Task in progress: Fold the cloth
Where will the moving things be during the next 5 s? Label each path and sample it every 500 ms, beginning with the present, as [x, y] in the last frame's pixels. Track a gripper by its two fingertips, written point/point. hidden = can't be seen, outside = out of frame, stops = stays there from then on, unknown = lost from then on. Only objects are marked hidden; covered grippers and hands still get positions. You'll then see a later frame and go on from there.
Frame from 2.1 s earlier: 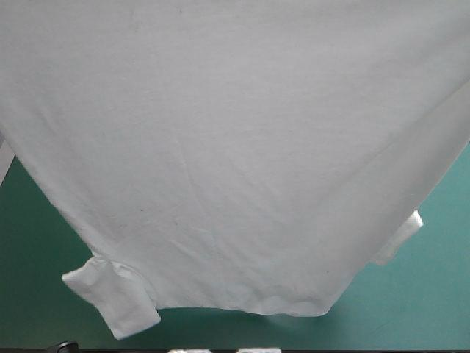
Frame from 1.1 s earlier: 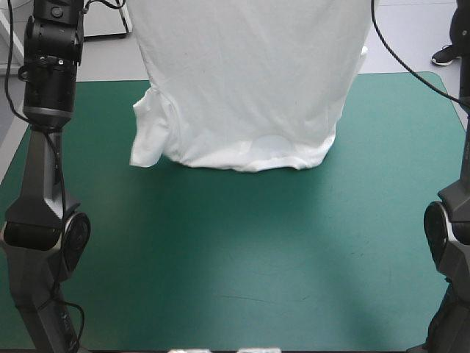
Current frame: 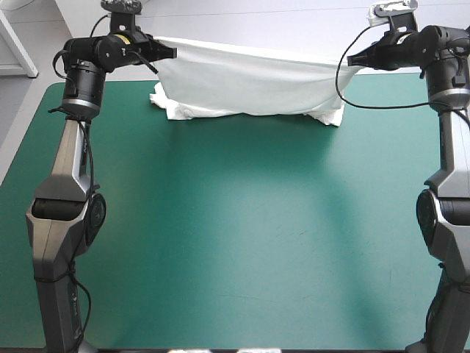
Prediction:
white T-shirt: [251, 81] [249, 114] [247, 148] [245, 180] [247, 192] [248, 203] [249, 209] stops
left gripper: [151, 43]/[154, 44] [145, 120]/[149, 121] [140, 196]/[143, 198] [134, 272]/[138, 273] [134, 288]/[138, 289] [124, 284]/[133, 286] [97, 212]/[122, 217] [132, 185]/[151, 190] [144, 184]/[162, 189] [150, 182]/[167, 187] [159, 182]/[162, 184]
right gripper: [360, 63]/[363, 63] [360, 133]/[363, 132] [360, 203]/[363, 202] [360, 272]/[364, 271] [364, 285]/[367, 285] [367, 278]/[375, 277] [366, 205]/[389, 202] [354, 186]/[375, 182] [350, 182]/[370, 179] [349, 178]/[367, 175] [339, 182]/[355, 179]

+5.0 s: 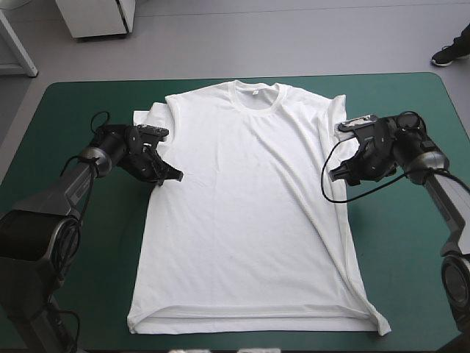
white T-shirt: [249, 209] [249, 209] [252, 203] [255, 197] [256, 177] [254, 113] [254, 76] [252, 73] [253, 126] [251, 156] [250, 184]
left gripper: [159, 182]/[162, 184] [159, 182]/[162, 184] [151, 162]/[155, 164] [143, 142]/[147, 143] [131, 111]/[135, 112] [109, 48]/[113, 50] [113, 16]/[117, 18] [120, 32]/[125, 33] [134, 105]/[137, 106] [135, 171]/[139, 173] [135, 215]/[139, 216]
right gripper: [339, 182]/[356, 179] [331, 186]/[340, 184] [341, 165]/[348, 164] [352, 143]/[357, 142] [363, 112]/[367, 111] [372, 47]/[377, 46] [370, 11]/[374, 10] [365, 33]/[369, 33] [353, 109]/[357, 108] [354, 172]/[357, 172] [350, 230]/[354, 228]

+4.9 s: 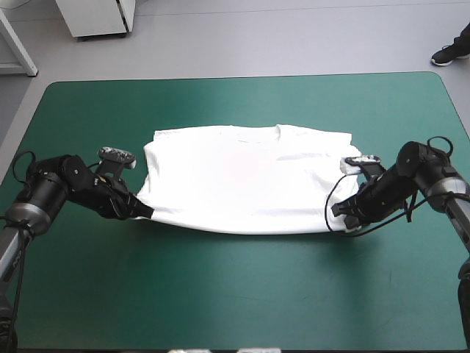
white T-shirt: [249, 180] [251, 193] [252, 197] [252, 197] [252, 197] [252, 197] [252, 197] [251, 197] [248, 197] [245, 197] [243, 197]
left gripper: [136, 209]/[140, 210] [134, 231]/[138, 233] [118, 235]/[137, 241] [94, 162]/[122, 167] [93, 160]/[120, 165] [93, 161]/[121, 167] [91, 162]/[119, 167] [84, 162]/[114, 167] [84, 163]/[114, 169] [84, 165]/[115, 171] [86, 182]/[116, 188]
right gripper: [349, 224]/[352, 223] [353, 243]/[357, 242] [351, 237]/[366, 233] [365, 185]/[385, 182] [352, 190]/[368, 187] [353, 195]/[363, 193] [354, 196]/[359, 195] [353, 189]/[356, 187] [341, 189]/[345, 187] [329, 188]/[333, 186] [333, 198]/[342, 195]

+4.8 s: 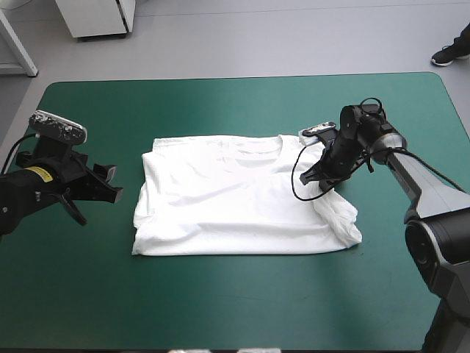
white T-shirt: [243, 197] [243, 197] [243, 197] [243, 197] [243, 197] [243, 197] [243, 197] [243, 197] [244, 193] [246, 195] [244, 183]
left gripper: [84, 165]/[115, 172] [88, 199]/[117, 206] [93, 232]/[119, 238] [114, 239]/[131, 244] [135, 247]/[143, 249] [147, 251]/[151, 252] [147, 251]/[151, 252] [147, 251]/[151, 252] [142, 233]/[145, 235] [129, 221]/[132, 223] [124, 196]/[128, 197]
right gripper: [322, 188]/[327, 186] [345, 210]/[358, 205] [366, 230]/[388, 224] [363, 231]/[384, 224] [360, 231]/[380, 225] [353, 234]/[371, 229] [339, 241]/[354, 236] [343, 242]/[347, 240] [349, 238]/[352, 236] [357, 227]/[361, 225] [355, 193]/[359, 191]

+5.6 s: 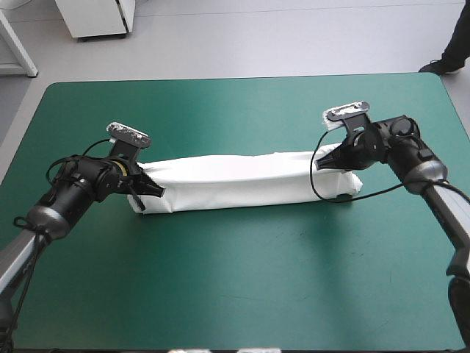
left gripper: [138, 175]/[142, 176] [136, 173]/[146, 176] [135, 171]/[151, 175] [153, 172]/[167, 176] [201, 179]/[205, 181] [229, 183]/[232, 184] stops
right gripper: [340, 162]/[344, 160] [337, 160]/[346, 157] [334, 158]/[348, 154] [347, 158]/[366, 152] [373, 162]/[396, 157] [370, 166]/[391, 165] [353, 165]/[370, 169] [340, 160]/[352, 172] [333, 161]/[341, 171] [328, 163]/[332, 169] [328, 161]/[330, 165]

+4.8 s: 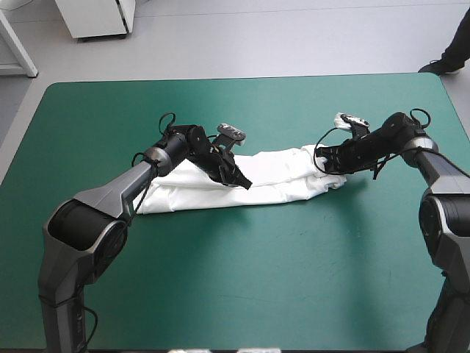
white T-shirt: [237, 181] [242, 179] [244, 173] [232, 172] [211, 175] [201, 179] [197, 181] stops
left gripper: [231, 184]/[235, 185] [231, 184]/[235, 185] [225, 178]/[228, 179] [175, 143]/[179, 144] [105, 115]/[109, 117] [106, 118]/[110, 119] [97, 126]/[101, 127] [82, 138]/[86, 139] [68, 141]/[73, 142] [64, 140]/[68, 142] [64, 140]/[68, 142]
right gripper: [325, 164]/[327, 168] [333, 154]/[335, 158] [336, 138]/[338, 142] [302, 134]/[304, 137] [233, 143]/[236, 147] [193, 160]/[195, 164] [206, 156]/[211, 160] [252, 137]/[261, 144] [266, 141]/[276, 148] [259, 154]/[267, 160] [249, 166]/[255, 170]

